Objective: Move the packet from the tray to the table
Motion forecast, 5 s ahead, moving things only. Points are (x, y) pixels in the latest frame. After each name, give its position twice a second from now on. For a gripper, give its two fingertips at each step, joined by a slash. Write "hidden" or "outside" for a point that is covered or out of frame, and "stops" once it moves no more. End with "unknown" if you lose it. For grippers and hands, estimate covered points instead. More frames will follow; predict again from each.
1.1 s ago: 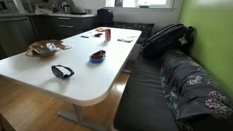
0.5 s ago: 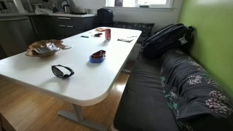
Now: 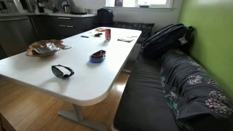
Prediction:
clear silvery plastic packet: (52, 47) (52, 47) (52, 47) (52, 47) (52, 47) (52, 47) (52, 47) (57, 42) (71, 34) (83, 30) (91, 28)
gripper: (42, 13)/(26, 10) (45, 31)/(27, 27) (47, 32)/(29, 28) (47, 42)/(28, 40) (56, 45)/(41, 47) (61, 45)/(47, 47) (57, 47)/(51, 48) (57, 43)/(57, 43) (66, 34)/(66, 34) (91, 27)/(91, 27) (92, 27)/(92, 27)

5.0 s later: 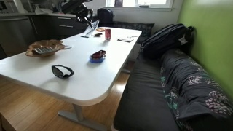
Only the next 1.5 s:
clear silvery plastic packet: (91, 28) (102, 39) (101, 43) (100, 45)
gripper: (92, 27)/(92, 27) (102, 38)/(102, 38) (104, 37)/(101, 39) (98, 22)/(90, 26)

